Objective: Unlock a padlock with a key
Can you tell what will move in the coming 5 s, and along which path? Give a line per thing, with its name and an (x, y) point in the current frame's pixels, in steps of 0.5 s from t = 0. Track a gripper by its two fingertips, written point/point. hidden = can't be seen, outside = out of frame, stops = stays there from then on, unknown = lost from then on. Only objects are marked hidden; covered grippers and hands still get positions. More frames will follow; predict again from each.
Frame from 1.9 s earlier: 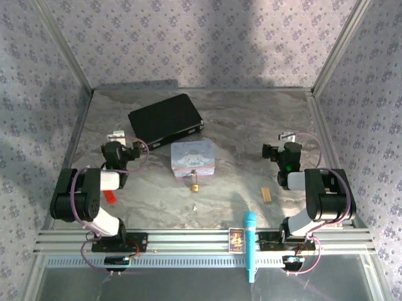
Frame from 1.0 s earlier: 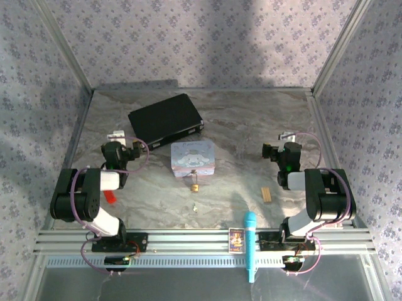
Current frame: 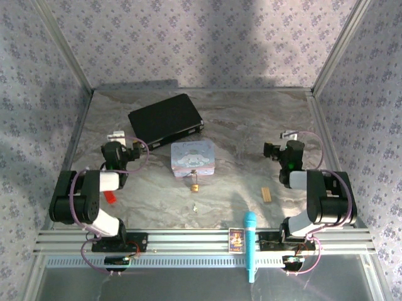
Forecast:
small silver key: (195, 208) (195, 208) (195, 208) hidden hidden hidden hidden hidden hidden hidden (200, 184)
robot's left gripper: (112, 144)/(133, 139) (105, 137)/(122, 124) (151, 159)/(168, 148) (165, 188)/(180, 177) (163, 191)/(177, 180) (163, 193)/(176, 181) (167, 191)/(177, 181) (180, 193)/(186, 181) (182, 191)/(185, 184) (184, 189)/(184, 189) (184, 177)/(184, 177)
robot's right gripper: (270, 144)/(292, 145) (272, 123)/(293, 128) (221, 163)/(240, 161) (196, 203)/(208, 199) (191, 206)/(198, 204) (195, 209)/(200, 207) (198, 207)/(198, 207) (195, 199)/(196, 199) (188, 196)/(188, 196) (188, 195)/(188, 195) (193, 181)/(208, 180)

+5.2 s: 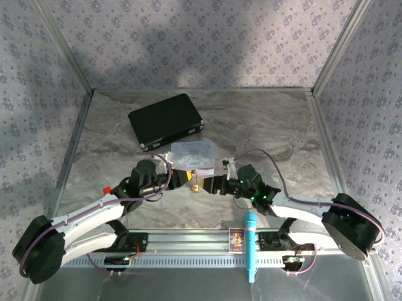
small silver key: (200, 184) (204, 180) (194, 182) (187, 180) (190, 180) (198, 182) (206, 184) (211, 187) (212, 189) (208, 190) (200, 188)
robot's left gripper: (191, 172)/(191, 172) (193, 170)/(193, 170) (191, 169)/(191, 169) (189, 169)/(189, 169) (189, 169)/(189, 169) (186, 169)/(189, 168) (183, 177)/(196, 174) (189, 182)/(200, 181) (192, 180)/(199, 179) (196, 180)/(198, 179) (195, 175)/(196, 174)
robot's right gripper: (201, 181)/(209, 179) (205, 180)/(208, 176) (196, 180)/(198, 177) (189, 177)/(190, 176) (191, 177)/(191, 177) (194, 179)/(195, 179) (209, 183)/(209, 183) (216, 188)/(216, 188) (216, 192)/(216, 192) (211, 192)/(212, 192) (202, 190)/(202, 190)

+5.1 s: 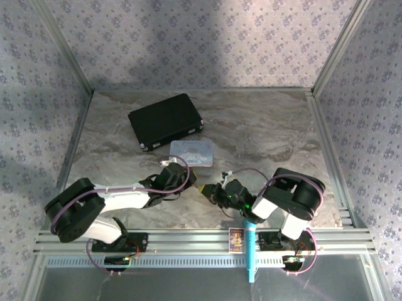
light blue tin box: (192, 158) (190, 159) (190, 157) (189, 155) (190, 152) (191, 150) (192, 148) (196, 148) (202, 152) (202, 153) (202, 156)
brass padlock: (193, 182) (190, 181) (190, 180) (189, 177) (191, 173) (194, 170) (196, 167) (199, 168) (203, 173) (203, 176) (203, 180)
small silver key: (198, 187) (197, 187) (196, 184) (194, 180) (196, 176) (198, 173) (200, 170) (200, 169) hidden (208, 180) (207, 184)
robot's left gripper: (194, 175)/(195, 173) (192, 176)/(193, 174) (192, 174)/(193, 172) (190, 171)/(190, 169) (193, 166)/(193, 165) (195, 165)/(195, 163) (199, 162)/(199, 161) (203, 163)/(203, 161) (207, 167)/(207, 166) (206, 170)/(207, 168) (207, 175)/(207, 173)
robot's right gripper: (201, 189)/(201, 189) (198, 189)/(198, 189) (199, 185)/(199, 185) (196, 182)/(196, 182) (199, 176)/(199, 177) (201, 175)/(201, 175) (201, 170)/(201, 171) (204, 172)/(206, 177) (207, 176)/(208, 179) (207, 178)/(210, 181) (216, 184)/(230, 182)

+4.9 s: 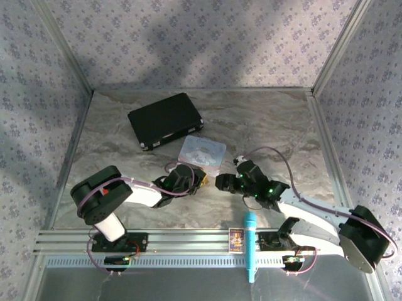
brass padlock: (203, 179) (202, 181) (200, 182) (199, 183) (199, 183) (198, 183) (198, 183) (198, 184) (199, 185) stops
small silver key: (207, 184) (206, 186) (204, 188) (203, 190) hidden hidden hidden hidden hidden (203, 193) (200, 195)
robot's left gripper: (206, 174)/(207, 173) (205, 178)/(205, 177) (202, 179)/(203, 177) (202, 179)/(203, 177) (201, 179)/(202, 177) (201, 179)/(202, 177) (201, 179)/(202, 177) (202, 177)/(202, 176) (203, 178)/(203, 177) (203, 183)/(204, 181) (201, 184)/(203, 183)
robot's right gripper: (217, 181)/(228, 182) (211, 189)/(217, 184) (205, 191)/(211, 185) (202, 193)/(207, 187) (202, 188)/(203, 187) (200, 189)/(203, 186) (203, 190)/(203, 189) (203, 188)/(204, 188) (206, 185)/(213, 183) (220, 172)/(232, 173) (214, 159)/(224, 161)

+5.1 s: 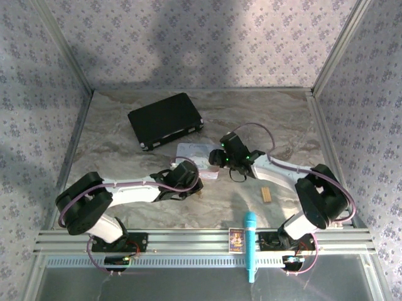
small silver key: (200, 196) hidden hidden hidden hidden hidden hidden hidden (189, 199) hidden hidden
robot's left gripper: (201, 184)/(202, 183) (195, 185)/(197, 185) (191, 190)/(195, 190) (191, 191)/(196, 192) (192, 193)/(197, 195) (194, 196)/(199, 197) (188, 192)/(206, 197) (174, 181)/(197, 182) (173, 181)/(190, 177) (171, 186)/(187, 181) (170, 187)/(186, 182)
robot's right gripper: (214, 158)/(224, 159) (208, 156)/(218, 158) (209, 156)/(219, 158) (210, 157)/(220, 158) (210, 157)/(220, 158) (210, 157)/(219, 158) (210, 156)/(223, 158) (210, 155)/(231, 155) (199, 189)/(214, 187) (191, 192)/(202, 191) (192, 190)/(199, 190)

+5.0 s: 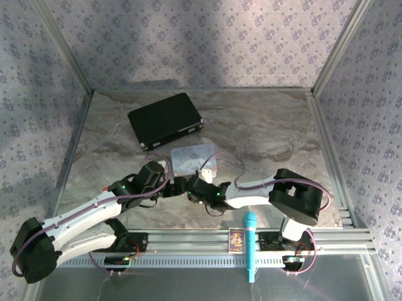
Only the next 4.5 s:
light blue tin box: (194, 163) (194, 163) (194, 162) (195, 160) (194, 158) (194, 155) (193, 152) stops
robot's left gripper: (170, 187)/(186, 182) (169, 187)/(186, 182) (172, 158)/(190, 165) (177, 166)/(187, 176) (179, 165)/(185, 172) (180, 164)/(186, 171) (182, 164)/(188, 170) stops
robot's right gripper: (192, 190)/(199, 190) (195, 190)/(197, 190) (195, 189)/(197, 189) (193, 187)/(194, 188) (194, 184)/(195, 185) (197, 178)/(197, 179) (200, 173)/(201, 174) (204, 169)/(204, 170) (206, 166)/(206, 167) (207, 166)/(207, 167)

